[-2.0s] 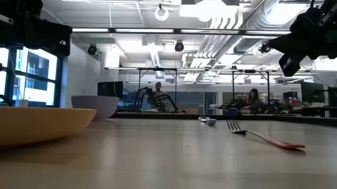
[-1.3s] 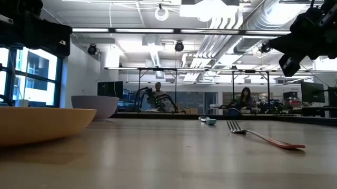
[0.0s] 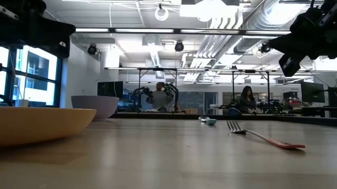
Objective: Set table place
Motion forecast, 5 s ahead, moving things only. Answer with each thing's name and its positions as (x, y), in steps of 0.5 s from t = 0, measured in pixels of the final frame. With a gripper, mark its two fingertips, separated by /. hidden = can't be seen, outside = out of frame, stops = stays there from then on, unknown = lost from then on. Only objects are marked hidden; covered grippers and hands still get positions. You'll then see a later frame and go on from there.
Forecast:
metal fork with red handle: (263, 137) (263, 137) (263, 137) (263, 137) (263, 137) (263, 137) (263, 137) (263, 137) (263, 137) (262, 136) (255, 117)
robot's left gripper: (75, 28)/(75, 28) (85, 38)/(85, 38) (86, 38)/(86, 38) (86, 37)/(86, 37) (85, 35)/(85, 35) (83, 35)/(83, 35) (82, 34)/(82, 34) stops
robot's right gripper: (269, 44)/(269, 44) (267, 44)/(267, 44) (260, 33)/(260, 33) (245, 20)/(245, 20) (237, 45)/(237, 45) (244, 60)/(246, 60) (243, 101)/(260, 101) (244, 130)/(263, 130) (238, 140)/(257, 140) (245, 143)/(246, 143) (242, 113)/(242, 113)

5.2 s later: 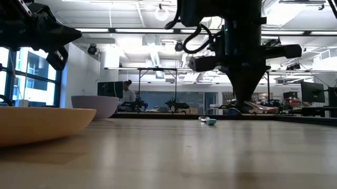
metal fork with red handle: (250, 104) (245, 118) (250, 123) (255, 128) (258, 128) stops
orange plate: (38, 125) (38, 125) (38, 125) (38, 125) (38, 125) (38, 125) (38, 125) (38, 125) (38, 125) (39, 125) (45, 124)
robot's left gripper: (81, 33)/(81, 33) (81, 33)/(81, 33) (82, 34)/(82, 34) (82, 34)/(82, 34) (82, 34)/(82, 34) (82, 34)/(82, 34) (82, 34)/(82, 34) (74, 40)/(74, 40) (79, 37)/(75, 30) (58, 105)/(52, 102) (63, 109)/(57, 107)
robot's right gripper: (243, 104)/(243, 104) (236, 117)/(236, 117) (246, 115)/(246, 115) (246, 130)/(246, 130) (249, 130)/(249, 130) (248, 130)/(252, 131) (227, 92)/(233, 93) (167, 62)/(172, 65) (176, 51)/(180, 53) (205, 38)/(209, 39) (217, 11)/(220, 13)

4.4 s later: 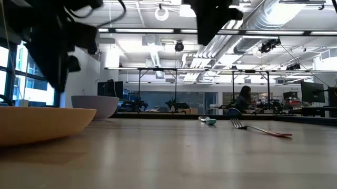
orange plate: (38, 125) (44, 124) (48, 124) (48, 124) (48, 124) (48, 123) (51, 122) (70, 114) (93, 105) (102, 101) (89, 102)
robot's left gripper: (62, 94)/(57, 90) (54, 116)/(47, 115) (72, 92)/(68, 92) (55, 105)/(51, 106) (47, 112)/(44, 113) (51, 113)/(48, 114) (38, 124)/(36, 125) (68, 103)/(68, 103) (107, 77)/(107, 77) (107, 76)/(107, 76) (102, 77)/(102, 77)
robot's right gripper: (200, 44)/(204, 45) (217, 13)/(220, 14) (217, 11)/(220, 13) (217, 11)/(220, 13) (215, 10)/(218, 12) (215, 10)/(218, 12) (215, 11)/(218, 13) (214, 11)/(217, 13) (208, 26)/(211, 27) (186, 42)/(189, 43) (227, 8)/(231, 9)

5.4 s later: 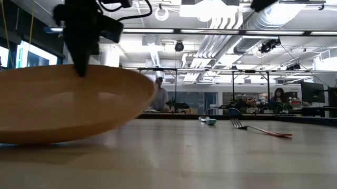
orange plate: (67, 104) (63, 118) (114, 100) (158, 103) (147, 117) (148, 117) (148, 117) (148, 118) (148, 118) (146, 120) (148, 121)
robot's left gripper: (83, 77)/(83, 77) (65, 93)/(65, 93) (110, 88)/(110, 88) (129, 93)/(129, 93) (122, 111)/(122, 111) (123, 112)/(123, 112) (125, 112)/(125, 112) (126, 112)/(126, 112) (126, 112)/(126, 112) (125, 119)/(125, 119) (126, 117)/(129, 116)
robot's right gripper: (251, 10)/(255, 13) (249, 24)/(253, 27) (250, 24)/(254, 27) (250, 24)/(253, 27) (250, 24)/(253, 27) (250, 24)/(253, 27) (249, 23)/(252, 26) stops

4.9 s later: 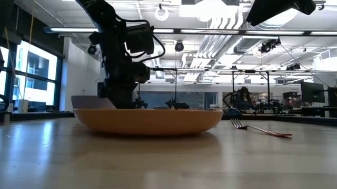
lavender bowl: (95, 107) (95, 107) (95, 107) (95, 107) (95, 107) (95, 105) (98, 94) (120, 90) (141, 87) (152, 88) (154, 92)
robot's left gripper: (128, 117)/(130, 116) (133, 99)/(136, 97) (109, 90)/(111, 91) (100, 88)/(104, 89) (94, 103)/(97, 104) (96, 104)/(97, 104) (106, 82)/(106, 82) (129, 33)/(129, 33) (143, 58)/(143, 58) (167, 68)/(167, 68) (143, 81)/(143, 81)
robot's right gripper: (248, 22)/(251, 25) (249, 23)/(252, 26) (249, 23)/(252, 26) (246, 25)/(250, 28) (244, 25)/(248, 28) (243, 24)/(247, 27) (243, 24)/(247, 27) (244, 22)/(247, 25) (233, 1)/(236, 4) stops

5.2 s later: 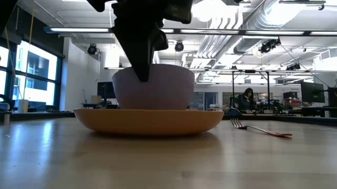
lavender bowl: (154, 93) (155, 98) (156, 102) stops
robot's left gripper: (147, 80)/(147, 80) (143, 94)/(143, 94) (141, 96)/(138, 96) (155, 52)/(151, 49) (131, 23)/(131, 21) (86, 50)/(89, 45) (71, 56)/(69, 54) (67, 57)/(64, 56) (69, 48)/(66, 47) (70, 46)/(67, 45) (71, 46)/(68, 45)
robot's right gripper: outside/(235, 2) outside/(235, 1) outside/(235, 1) outside/(235, 1) outside/(235, 2) (226, 29)/(229, 31) (194, 66)/(199, 68) (195, 90)/(204, 91) (199, 110)/(208, 110) (200, 117)/(209, 116) (203, 124)/(212, 124)

